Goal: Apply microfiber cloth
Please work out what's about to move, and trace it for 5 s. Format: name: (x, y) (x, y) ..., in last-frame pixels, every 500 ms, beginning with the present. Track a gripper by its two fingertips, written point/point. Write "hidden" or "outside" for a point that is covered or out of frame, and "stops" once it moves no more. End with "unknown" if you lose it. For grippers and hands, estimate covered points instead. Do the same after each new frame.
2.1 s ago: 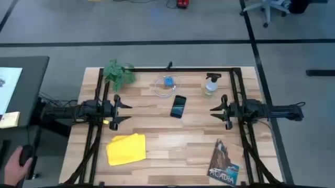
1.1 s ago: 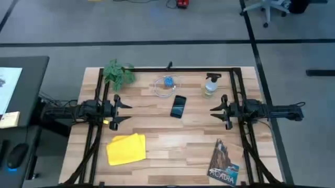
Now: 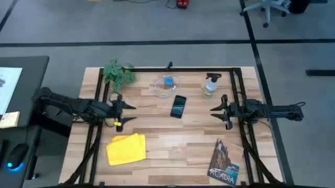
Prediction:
yellow microfiber cloth: (126, 149) (126, 149) (129, 150) (141, 144) (153, 139) (161, 135) stops
left gripper: (137, 108)/(137, 118) (134, 140)/(127, 150) (132, 149)/(128, 154) (144, 142)/(141, 146) (156, 135)/(153, 139) (164, 130)/(162, 134) (164, 125)/(162, 131) (165, 122)/(165, 129) (162, 119)/(164, 125) (158, 114)/(160, 121) (161, 110)/(163, 116)
right gripper: (210, 110)/(210, 115) (210, 110)/(210, 115) (210, 110)/(210, 115) (210, 110)/(210, 115) (210, 110)/(210, 115) (210, 110)/(210, 115) (210, 110)/(210, 115) (211, 110)/(211, 115) (199, 108)/(199, 114) (179, 106)/(178, 114) (172, 108)/(172, 116)

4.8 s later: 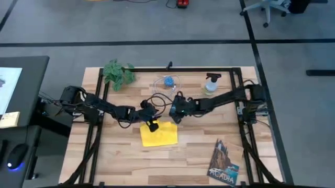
black smartphone: (177, 107) (171, 112) (172, 112) (172, 111) (170, 113) (166, 118) stops
left gripper: (160, 110)/(162, 116) (163, 110)/(164, 116) (161, 104)/(163, 109) (167, 107)/(170, 113) (166, 108)/(168, 114) (157, 110)/(159, 115) (159, 110)/(161, 116) (161, 111)/(164, 116) (161, 111)/(164, 116) (164, 112)/(166, 120) (163, 111)/(166, 119)
right gripper: (173, 107)/(173, 114) (171, 111)/(171, 118) (176, 111)/(176, 115) (175, 110)/(175, 114) (172, 110)/(172, 114) (172, 111)/(173, 115) (170, 112)/(171, 116) stops

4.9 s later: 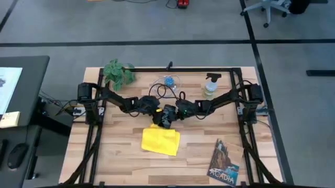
black smartphone: (167, 116) (167, 115) (171, 113) (173, 111) (184, 113) (204, 120) (209, 125) (208, 125) stops
left gripper: (164, 112)/(167, 120) (159, 110)/(161, 116) (162, 110)/(164, 115) (164, 111)/(166, 116) (171, 107)/(173, 112) (188, 93)/(189, 100) (206, 78)/(206, 86) (209, 75)/(209, 82) (211, 74)/(210, 80) stops
right gripper: (171, 113)/(171, 117) (170, 114)/(171, 117) (172, 113)/(173, 116) (173, 111)/(174, 115) (186, 115)/(186, 118) (206, 122)/(204, 124) (211, 127)/(209, 130) stops

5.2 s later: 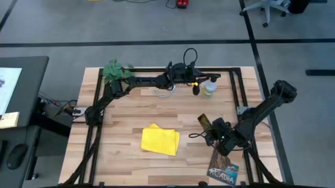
black smartphone: (206, 124) (205, 123) (205, 123) (202, 123) (196, 123) (193, 122) (191, 120) (189, 118) (186, 119) (180, 128) (168, 126)
spray bottle: (210, 86) (197, 93) (185, 101) (165, 123) (139, 156) (134, 162) stops
left gripper: (212, 76)/(211, 78) (201, 84)/(200, 87) (191, 93)/(189, 95) (169, 117)/(166, 119) (139, 150)/(137, 152) (135, 155)/(132, 157) (137, 152)/(133, 155) (140, 149)/(134, 153) (131, 136)/(128, 142) (124, 145)/(121, 152) (123, 132)/(122, 140)
right gripper: (209, 127)/(207, 130) (209, 127)/(207, 130) (209, 127)/(207, 130) (206, 127)/(203, 130) (200, 127)/(198, 130) (197, 126)/(195, 129) (195, 124)/(193, 127) (193, 122)/(191, 125) (189, 124)/(187, 127) (182, 133)/(180, 136) (172, 129)/(170, 132)

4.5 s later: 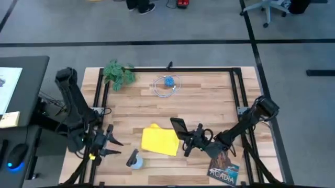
black smartphone: (180, 128) (168, 126) (157, 124) (151, 117) (150, 115) (150, 115) (150, 116) (150, 116) (149, 116) (163, 119) (172, 122)
left gripper: (124, 145)/(121, 152) (123, 132)/(122, 140) (123, 119)/(123, 127) (132, 115)/(132, 122) (145, 113)/(145, 120) (150, 114)/(150, 118) (151, 115)/(151, 118) (152, 114)/(152, 119) (150, 114)/(150, 119) (140, 121)/(139, 128) (130, 129)/(128, 137)
right gripper: (182, 133)/(180, 136) (172, 129)/(170, 132) (162, 125)/(161, 128) (155, 119)/(154, 121) (153, 117)/(152, 120) (153, 117)/(152, 120) (155, 112)/(153, 121) (157, 112)/(155, 122) (154, 116)/(153, 120) (165, 121)/(164, 124) (173, 124)/(172, 127)

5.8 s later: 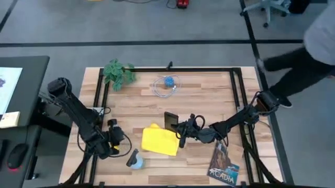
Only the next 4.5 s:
black smartphone: (171, 122) (170, 120) (169, 120) (168, 122) (164, 121) (164, 123) (155, 126) (144, 128) (140, 128) (140, 129)
left gripper: (124, 138)/(119, 149) (124, 146)/(121, 157) (125, 152)/(124, 164) (130, 151)/(126, 165) (135, 148)/(130, 164) (138, 149)/(133, 165) (140, 151)/(135, 167) (140, 151)/(135, 167) (139, 153)/(135, 167) (138, 156)/(134, 167)
right gripper: (172, 125)/(171, 127) (171, 123)/(170, 126) (170, 123)/(169, 125) (169, 125)/(168, 128) (165, 124)/(164, 127) (165, 126)/(164, 128) (156, 129)/(155, 132) (145, 130)/(144, 133) (142, 130)/(141, 133) (142, 131)/(141, 134)

